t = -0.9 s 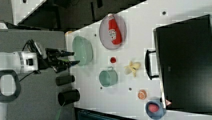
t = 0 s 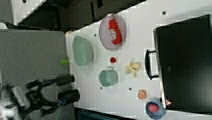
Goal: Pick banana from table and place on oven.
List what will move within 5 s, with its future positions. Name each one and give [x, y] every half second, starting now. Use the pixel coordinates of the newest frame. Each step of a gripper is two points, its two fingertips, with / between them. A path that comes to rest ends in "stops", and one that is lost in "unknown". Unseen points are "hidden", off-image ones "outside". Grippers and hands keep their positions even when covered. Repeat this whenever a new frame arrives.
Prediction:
yellow peeled plush banana: [132, 68] [132, 68] [132, 68] [132, 68] [132, 68] [130, 67] [112, 65] [94, 63] [106, 64] [151, 67] [167, 69]
black robot gripper: [58, 80]/[66, 99] [88, 73]/[95, 88] [115, 67]/[123, 79] [124, 66]/[131, 75] [130, 65]/[136, 72] [129, 65]/[132, 69] [110, 63]/[114, 68] [92, 61]/[96, 66] [103, 61]/[109, 67] [148, 64]/[153, 71] [160, 65]/[167, 74]

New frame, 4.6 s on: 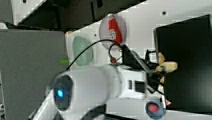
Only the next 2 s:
yellow peeled plush banana: [164, 68] [168, 70] [171, 72] stops
black robot gripper: [160, 65]/[166, 72] [160, 65]/[168, 75] [160, 66]/[169, 77] [130, 66]/[138, 78] [89, 65]/[97, 79]

